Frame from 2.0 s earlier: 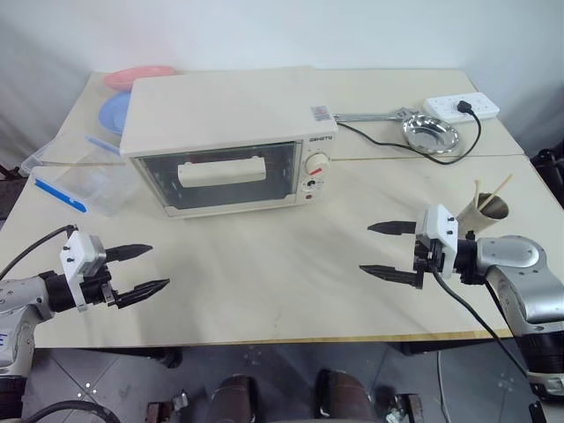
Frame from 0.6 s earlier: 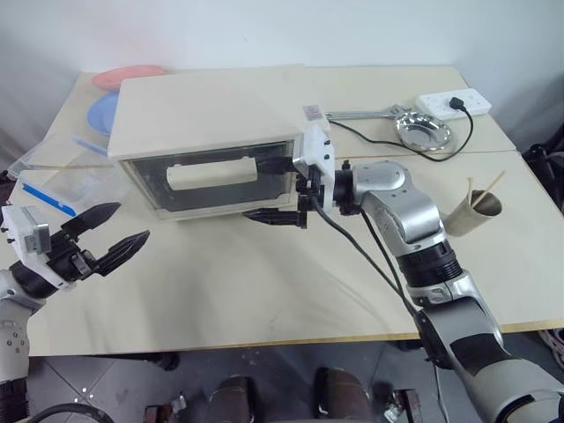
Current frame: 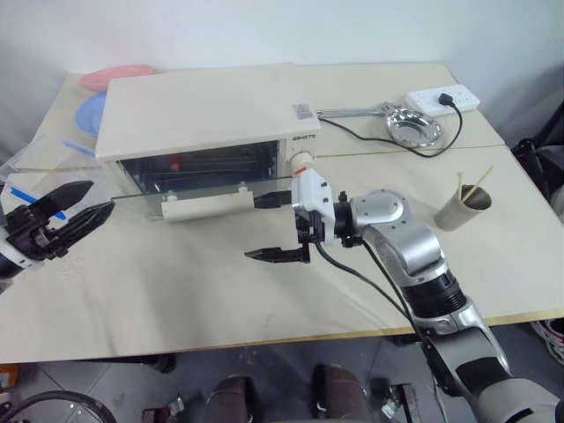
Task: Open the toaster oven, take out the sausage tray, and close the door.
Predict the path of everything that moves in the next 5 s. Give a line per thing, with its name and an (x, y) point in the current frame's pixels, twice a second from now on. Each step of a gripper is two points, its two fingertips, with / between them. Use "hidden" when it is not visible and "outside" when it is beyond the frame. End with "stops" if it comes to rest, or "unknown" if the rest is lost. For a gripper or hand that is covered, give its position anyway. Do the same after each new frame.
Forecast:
glass toaster oven door: (210, 197) (211, 203) (226, 217) (225, 240) (227, 246) (225, 247) (223, 247) (219, 248) stops
metal baking tray: (203, 153) (203, 153) (218, 151) (211, 151) (211, 151) (209, 152) (207, 152) (202, 153) (200, 152) (199, 153) (200, 162)
red sausage: (176, 155) (176, 155) (189, 152) (183, 153) (183, 153) (182, 153) (179, 154) (174, 155) hidden hidden (233, 155)
left gripper: (93, 182)/(115, 203) (95, 180)/(97, 183) (159, 208)/(161, 211) (189, 246)/(190, 249) (192, 259)/(193, 262) (170, 226)/(175, 230) (108, 207)/(151, 226) (107, 200)/(149, 216) (105, 186)/(147, 202) (106, 173)/(145, 190) (112, 171)/(152, 187)
right gripper: (240, 204)/(244, 255) (241, 211)/(243, 260) (275, 234)/(275, 280) (320, 223)/(323, 267) (281, 189)/(275, 234) (244, 191)/(235, 232) (214, 171)/(210, 191) (211, 167)/(210, 183) (207, 166)/(206, 175) (210, 166)/(209, 171) (228, 171)/(227, 175)

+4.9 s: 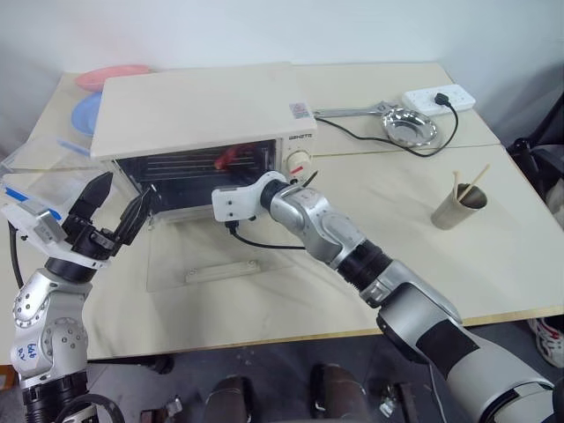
metal baking tray: (199, 159) (204, 174) (212, 196) (220, 218) (220, 230) (216, 239) (219, 240) (224, 248) (227, 256) (218, 260) (204, 256)
red sausage: (232, 152) (240, 166) (247, 186) (253, 207) (255, 214) (254, 219) (258, 219) (264, 231) (269, 241) (262, 241) (248, 226)
red sausage: hidden hidden hidden (234, 194) (231, 196) (226, 201) (232, 203) (246, 217) (257, 236) (248, 237) (232, 225)
left gripper: (112, 172)/(152, 187) (115, 170)/(152, 188) (116, 175)/(152, 193) (117, 181)/(151, 197) (137, 213)/(151, 223) (165, 242)/(163, 247) (182, 256)/(181, 261) (187, 261)/(186, 266) (194, 269)/(192, 274) (189, 277)/(187, 281) (177, 280)/(178, 285)
right gripper: (227, 168)/(226, 173) (233, 182)/(232, 186) (243, 204)/(243, 207) (253, 225)/(253, 228) (256, 234)/(257, 237) (257, 240)/(258, 243) (261, 241)/(262, 245) (263, 249)/(266, 257) (262, 241)/(271, 273) (273, 230)/(281, 276) (313, 257)/(319, 283)

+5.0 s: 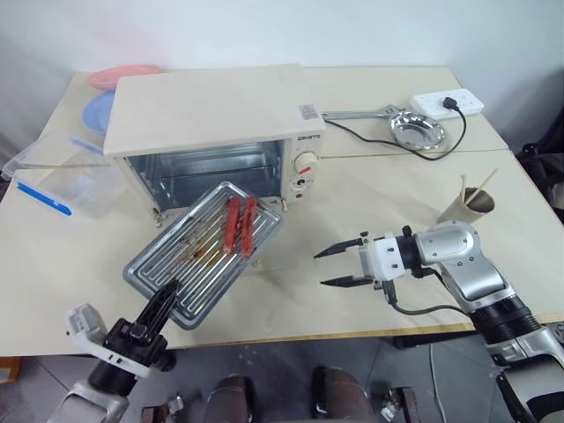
glass toaster oven door: (224, 247) (223, 247) (220, 247) (219, 247) (217, 233) (215, 231) (208, 233) (205, 213) (201, 194) (204, 177) (200, 178)
metal baking tray: (204, 256) (137, 277) (75, 300) (53, 318) (47, 326) (57, 321) (64, 317) (88, 307) (111, 297) (136, 288) (178, 280)
red sausage: (248, 226) (181, 239) (116, 253) (87, 266) (78, 276) (91, 272) (97, 271) (123, 263) (149, 256) (177, 250) (218, 246)
red sausage: (232, 225) (163, 241) (97, 259) (67, 276) (59, 286) (73, 281) (80, 279) (107, 270) (134, 261) (164, 255) (198, 250)
left gripper: (177, 280)/(178, 285) (118, 315)/(119, 320) (63, 350)/(63, 355) (46, 369)/(46, 374) (41, 378)/(41, 384) (55, 370)/(55, 375) (60, 366)/(60, 371) (80, 351)/(80, 356) (101, 336)/(101, 341) (124, 322)/(124, 327) (161, 307)/(161, 312)
right gripper: (313, 257)/(319, 283) (308, 262)/(312, 274) (302, 263)/(303, 265) (290, 251)/(290, 254) (289, 225)/(290, 229) (283, 181)/(284, 183) (305, 233)/(307, 235) (306, 221)/(310, 239) (307, 210)/(313, 242) (309, 202)/(317, 244) (317, 202)/(323, 244)

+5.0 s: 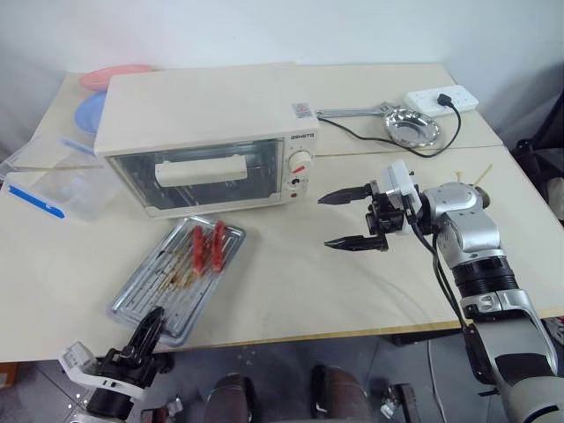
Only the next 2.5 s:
metal baking tray: (178, 280) (220, 291) (234, 277) (251, 271) (259, 268) (257, 267)
red sausage: (218, 246) (261, 263) (277, 263) (292, 272) (297, 277) (295, 276)
red sausage: (198, 250) (233, 263) (262, 260) (281, 265) stops
left gripper: (161, 307)/(161, 312) (196, 315)/(196, 321) (199, 289)/(198, 294) (211, 274)/(209, 279) (218, 265)/(215, 270) (217, 259)/(211, 267)
right gripper: (317, 202)/(323, 244) (322, 200)/(328, 242) (330, 207)/(337, 249) (337, 212)/(344, 254) (343, 214)/(349, 257) (345, 214)/(352, 258)

